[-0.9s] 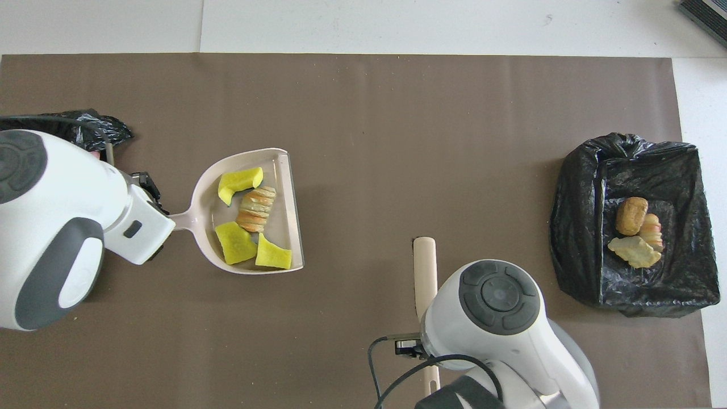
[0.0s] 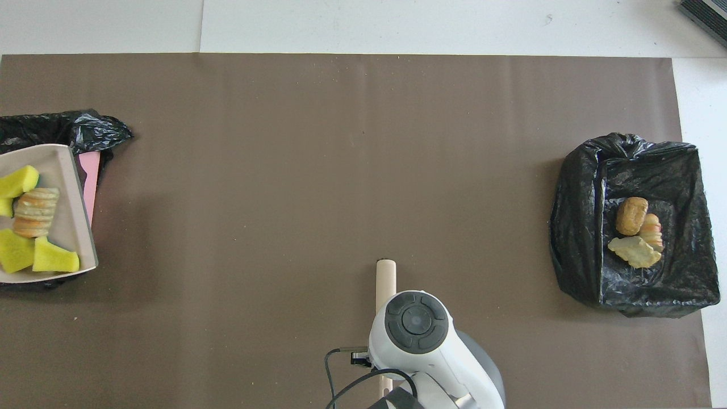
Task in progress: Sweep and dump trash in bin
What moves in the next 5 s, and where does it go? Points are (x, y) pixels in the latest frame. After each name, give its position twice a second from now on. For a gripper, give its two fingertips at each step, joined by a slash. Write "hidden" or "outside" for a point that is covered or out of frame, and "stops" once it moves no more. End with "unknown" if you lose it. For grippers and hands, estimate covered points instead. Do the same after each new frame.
beige dustpan: (25, 215) hidden hidden hidden hidden (83, 175) (201, 157) (313, 151) (364, 140) (377, 147) (381, 156)
yellow and green sponge piece: (15, 186) hidden hidden (16, 161) (16, 161) hidden hidden (16, 161) stops
yellow sponge chunk: (14, 250) hidden hidden (9, 225) (9, 225) (9, 225) hidden (9, 225) stops
yellow sponge wedge: (53, 257) hidden (23, 222) (36, 231) stops
striped bread piece: (36, 211) hidden (1, 190) (34, 185) (33, 185) hidden hidden (33, 185) stops
robot's left gripper: outside outside outside outside outside (12, 228)/outside (178, 210)/(162, 204) (312, 202)/(298, 199) (362, 192)/(348, 190) (378, 196)/(364, 194) (384, 202)/(371, 201)
robot's right gripper: (393, 363)/(380, 363) (391, 361)/(378, 361) (391, 360)/(379, 359) (398, 360)/(369, 360) (406, 331)/(361, 329) (436, 291)/(387, 291) (504, 249)/(448, 240) (559, 224)/(500, 210) (648, 210)/(582, 192) outside/(681, 192) outside/(695, 208)

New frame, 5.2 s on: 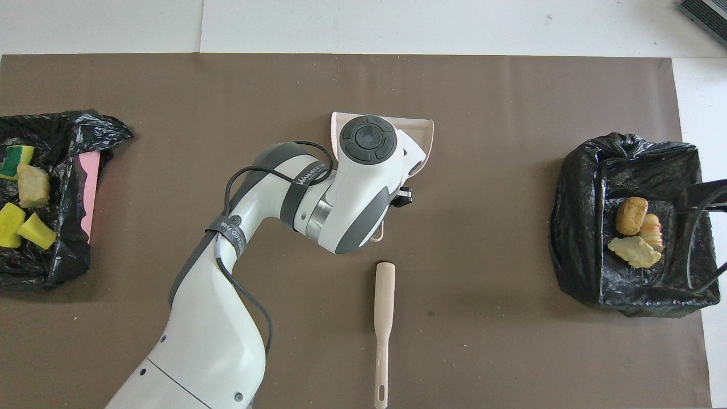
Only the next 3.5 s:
robot's left gripper: (386, 204)/(369, 203) (380, 192)/(336, 191) (267, 192)/(213, 191) (136, 207)/(74, 200) (56, 210)/outside (48, 202)/outside (49, 215)/outside (52, 215)/outside
robot's right gripper: outside/(683, 204) outside/(675, 203) (716, 204)/(651, 200) (715, 204)/(650, 200) stops

